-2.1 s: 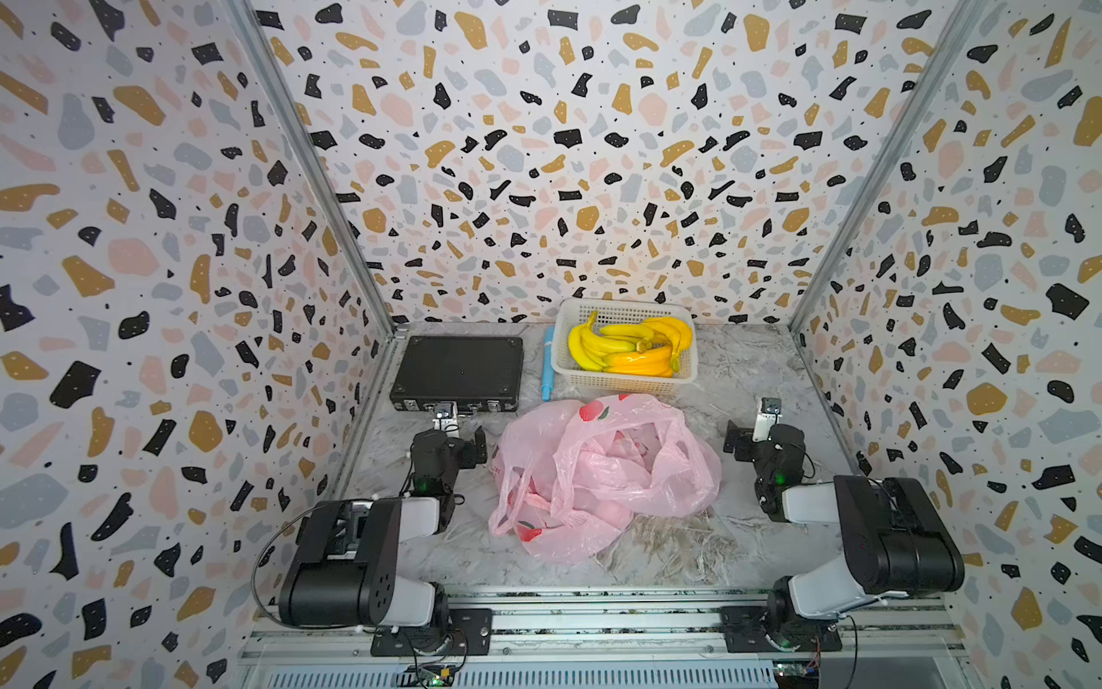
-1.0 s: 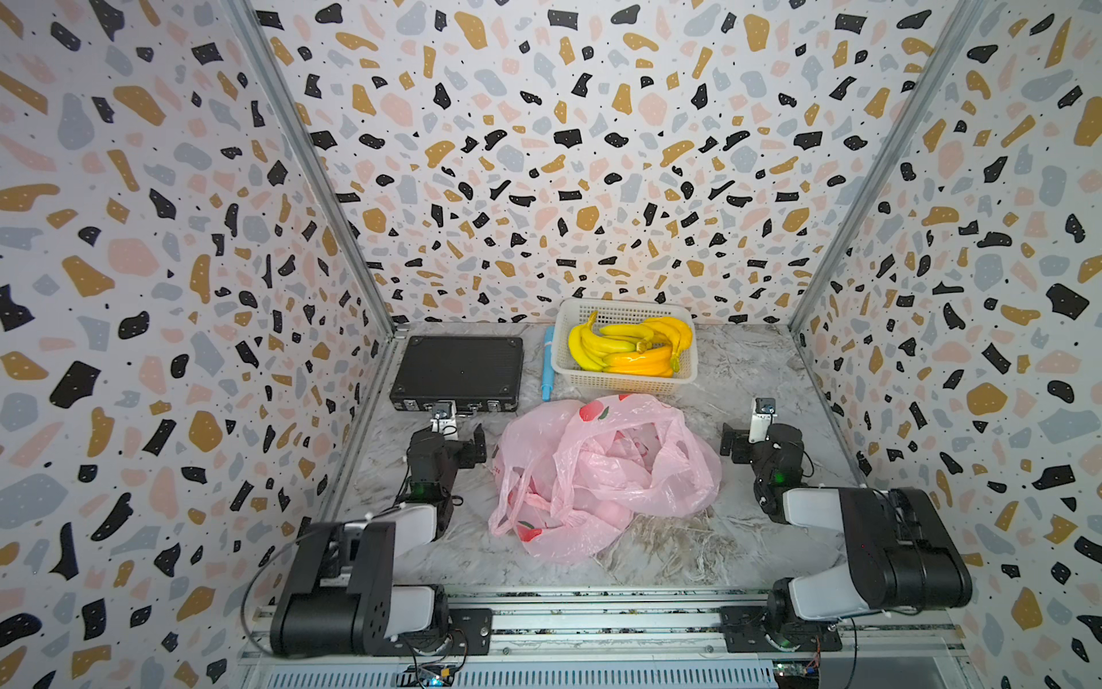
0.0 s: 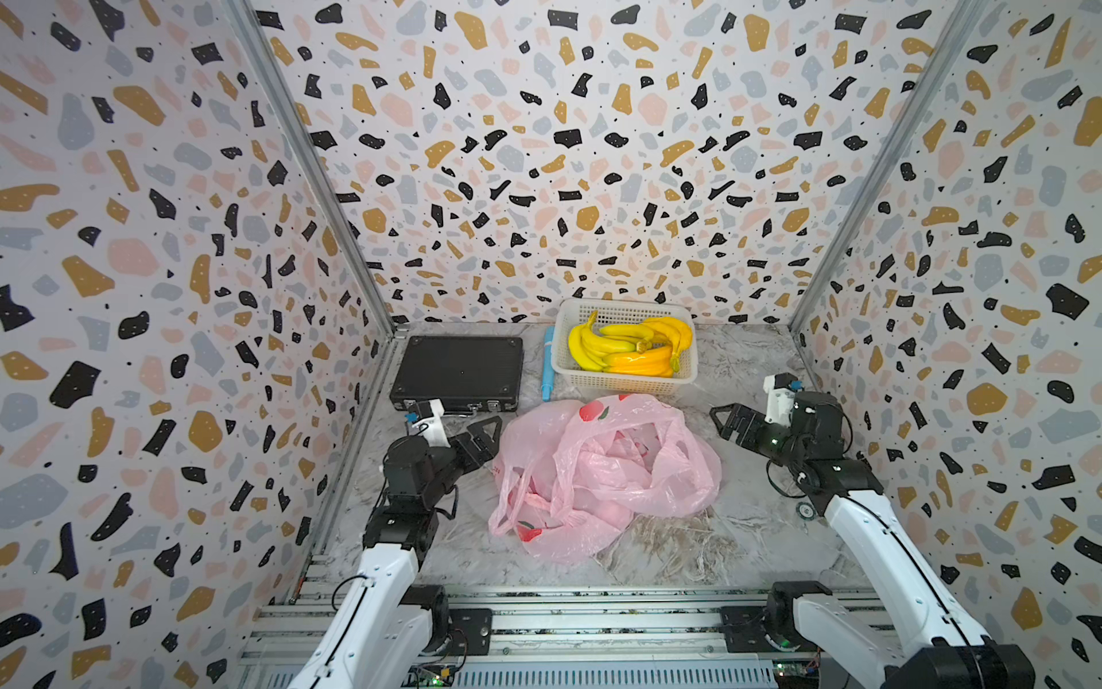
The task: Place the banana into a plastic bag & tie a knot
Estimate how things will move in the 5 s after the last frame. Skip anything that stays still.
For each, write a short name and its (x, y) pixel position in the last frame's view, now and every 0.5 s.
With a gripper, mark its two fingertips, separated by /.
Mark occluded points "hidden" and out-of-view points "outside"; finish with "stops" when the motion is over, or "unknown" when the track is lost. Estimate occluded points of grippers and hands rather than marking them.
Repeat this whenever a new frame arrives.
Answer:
white plastic basket: (625, 344) (625, 344) (625, 344) (645, 351) (678, 361) (705, 370) (706, 374) (708, 379) stops
golden banana bunch: (666, 336) (666, 336) (666, 336) (687, 343) (720, 354) (748, 364) (750, 370) (752, 375) stops
large yellow banana bunch: (596, 346) (596, 346) (596, 346) (615, 352) (646, 362) (672, 371) (673, 375) stops
orange-yellow banana bunch: (641, 362) (641, 362) (641, 362) (659, 370) (690, 385) (715, 397) (717, 401) stops
small yellow banana bunch: (628, 334) (628, 334) (628, 334) (647, 341) (679, 353) (705, 363) (706, 367) stops
robot's left gripper: (470, 433)/(500, 419) (512, 354)/(547, 341) (553, 354)/(574, 344) (587, 347)/(597, 343) (629, 367)/(636, 366) (640, 385)/(646, 385) (617, 345)/(648, 352) (538, 414)/(578, 418) (526, 503)/(566, 510) (543, 509)/(568, 516) (560, 473)/(562, 474)
robot's right gripper: (712, 409)/(742, 424) (728, 421)/(761, 445) (726, 425)/(755, 448) (723, 424)/(750, 445) (724, 424)/(750, 445) (724, 425)/(750, 445) (719, 424)/(747, 445) (716, 423)/(740, 439) (713, 424)/(734, 438) stops

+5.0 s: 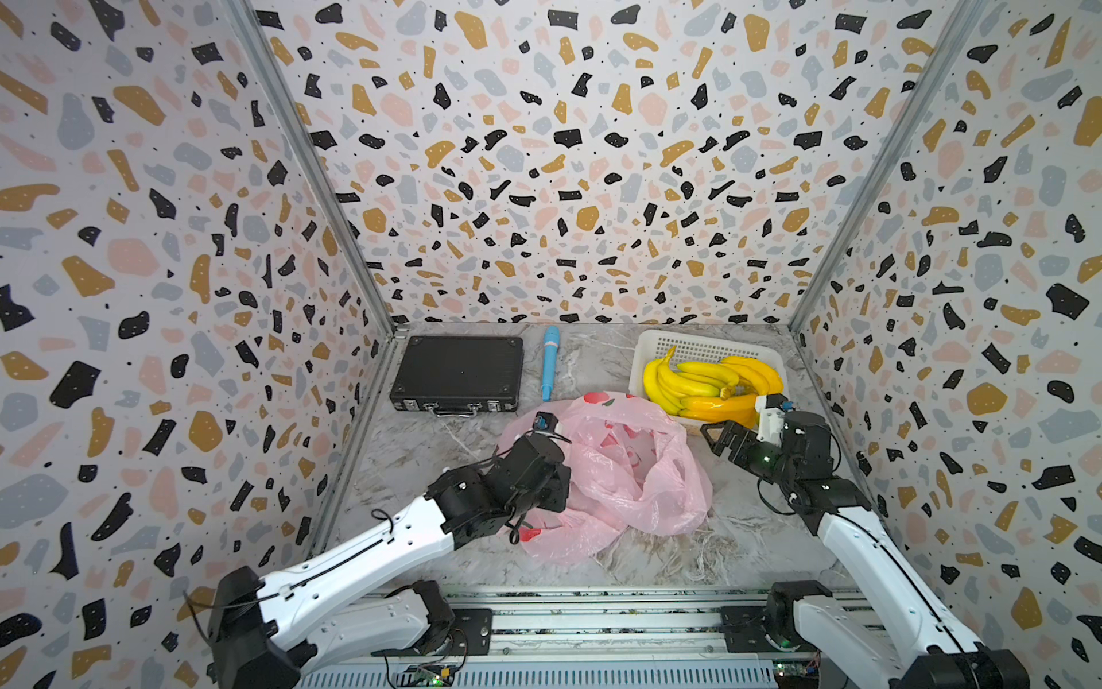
pink plastic bag: (599, 470) (589, 470) (579, 470) stops
golden banana bunch: (754, 379) (753, 379) (753, 379) (751, 378) (749, 376) (749, 376) (745, 361) (722, 358) (646, 396) (621, 425) (602, 446)
robot's left gripper: (560, 473)/(562, 474) (539, 447)/(540, 448) (524, 435)/(526, 435) (526, 432)/(528, 432) (530, 429)/(532, 430) (531, 429)/(533, 429) (533, 431)/(535, 431) (533, 433)/(535, 434) (529, 436)/(531, 437) (530, 437)/(532, 437) (541, 440)/(543, 440)
robot's right gripper: (702, 426)/(730, 443) (716, 400)/(745, 414) (724, 383)/(763, 395) (758, 384)/(790, 395) (752, 380)/(782, 387) (748, 385)/(775, 388) (761, 376)/(782, 379) (754, 371)/(773, 376) (671, 417)/(683, 419) (626, 457)/(636, 459) (628, 468)/(641, 473)

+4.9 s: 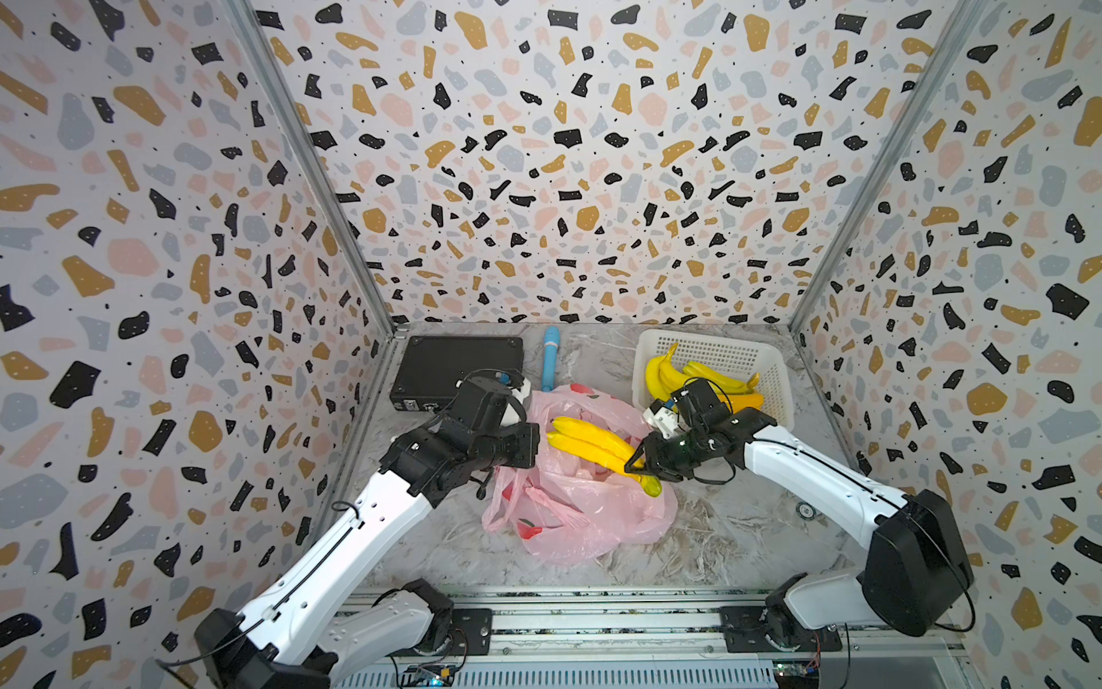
robot's left gripper: (537, 438)/(539, 439) (564, 456)/(565, 456) (577, 466)/(579, 466) (573, 463)/(574, 463) (561, 465)/(562, 466) (560, 465)/(562, 465) (556, 463)/(558, 463) (530, 422)/(532, 422) (525, 397)/(526, 397) (516, 379)/(517, 379) (534, 446)/(536, 447)
robot's right gripper: (625, 468)/(637, 473) (638, 441)/(653, 448) (634, 441)/(650, 449) (611, 432)/(648, 445) (670, 459)/(703, 459) (667, 477)/(688, 477) (675, 479)/(675, 479) (673, 416)/(673, 416) (671, 373)/(671, 373) (673, 357)/(673, 357) (659, 413)/(675, 413)

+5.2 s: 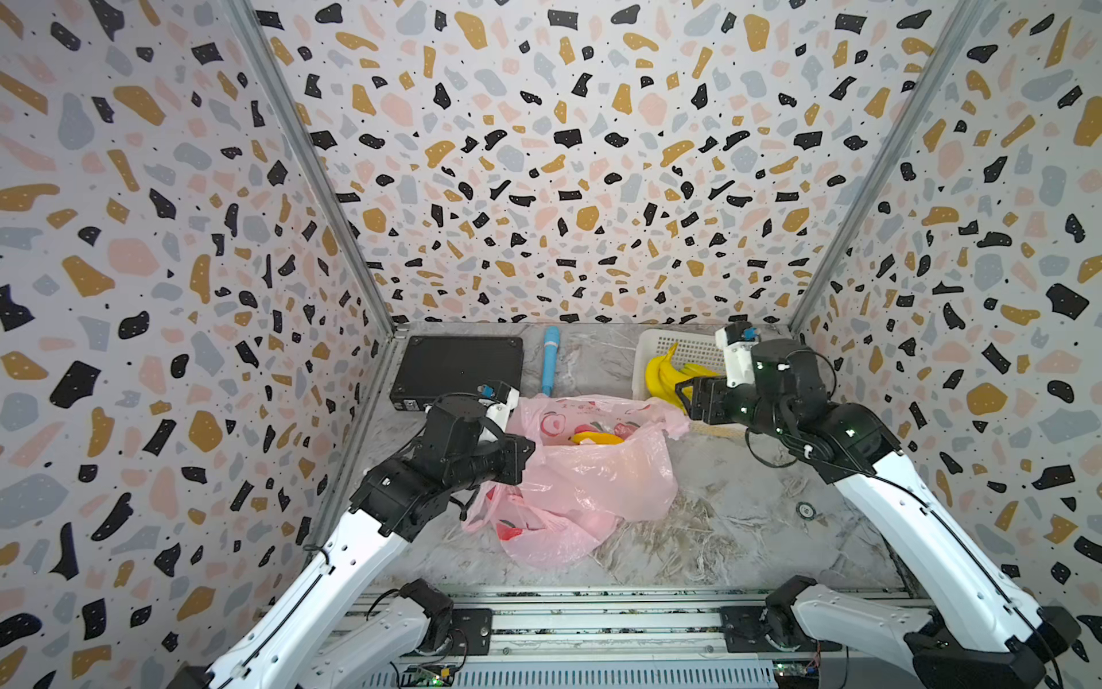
large yellow banana bunch: (677, 382) (677, 382) (677, 382) (677, 382) (676, 374) (670, 352) (642, 351) (600, 386) (591, 420) (587, 444) (579, 469)
robot's right gripper: (677, 384)/(709, 385) (692, 363)/(727, 366) (660, 362)/(686, 358) (659, 373)/(675, 369) (664, 369)/(675, 365) (683, 322)/(696, 321) (625, 352)/(633, 349) (602, 386)/(606, 381) (601, 427)/(606, 420) (591, 459)/(599, 447) (580, 489)/(588, 473)

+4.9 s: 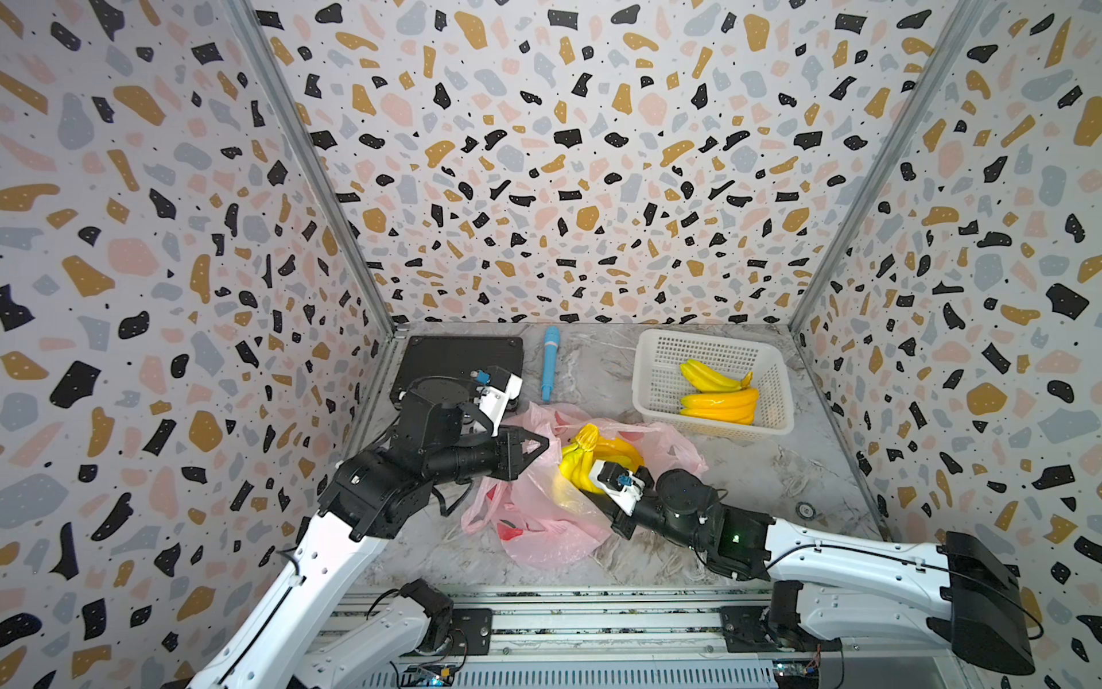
pink plastic bag: (577, 479) (573, 480) (568, 481) (567, 480) (567, 478) (567, 477) (568, 476) (569, 470) (572, 453) stops
golden banana bunch: (608, 456) (602, 455) (598, 453) (598, 451) (598, 450) (598, 450) (598, 450) (597, 449) (595, 447) (597, 441) (603, 428)
robot's left gripper: (546, 442)/(548, 442) (545, 442)/(546, 442) (515, 433)/(516, 433) (503, 426)/(505, 426) (497, 423)/(499, 423) (497, 421)/(499, 421) (498, 420)/(500, 420) (500, 421)/(502, 421) (500, 409)/(502, 409) (509, 330)/(510, 330) (522, 380)/(523, 379)
robot's right gripper: (581, 488)/(589, 473) (573, 497)/(580, 481) (566, 486)/(590, 441) (644, 442)/(680, 410) (649, 479)/(673, 446) (628, 461)/(653, 433) (632, 424)/(648, 407) (627, 423)/(649, 401) (630, 394)/(630, 394) (650, 326)/(650, 326) (638, 378)/(638, 378)

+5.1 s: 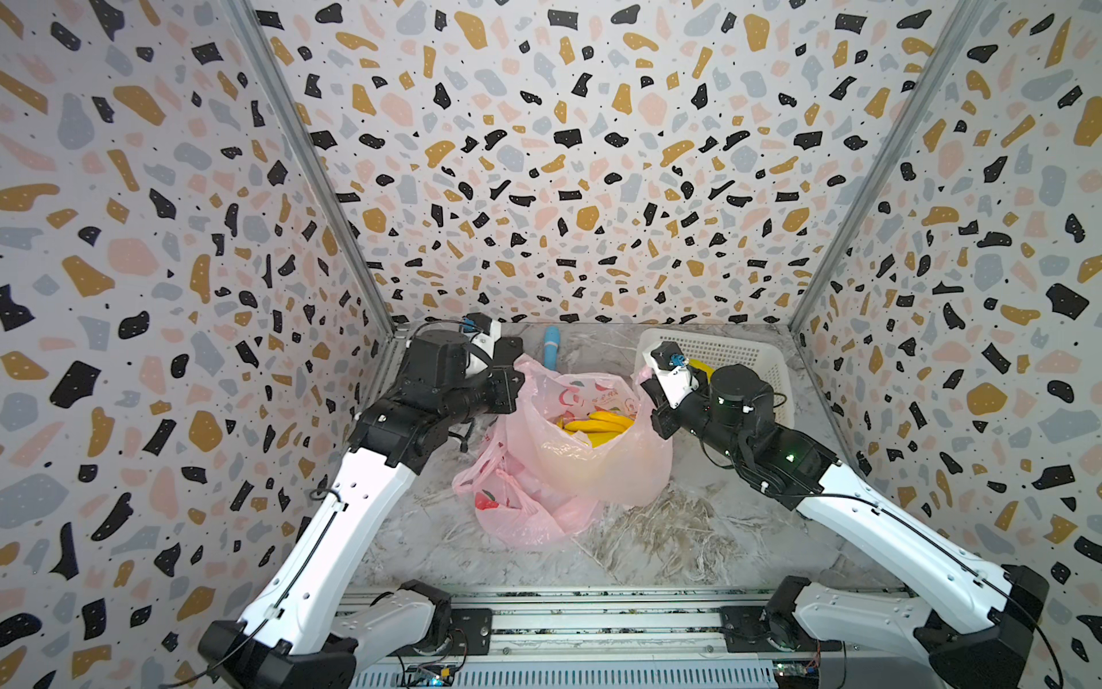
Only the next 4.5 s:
robot's left gripper: (520, 377)/(524, 377) (459, 396)/(508, 399) (487, 387)/(532, 400) (499, 368)/(532, 383) (517, 348)/(539, 360) (542, 359)/(544, 360) (531, 375)/(532, 375) (530, 400)/(531, 401) stops
robot's right gripper: (639, 376)/(639, 376) (648, 371)/(648, 371) (656, 376)/(656, 376) (660, 384)/(660, 384) (653, 384)/(653, 384) (655, 382)/(655, 382) (656, 375)/(667, 368) (644, 402)/(672, 363) (576, 427)/(584, 391) (541, 428)/(545, 395)

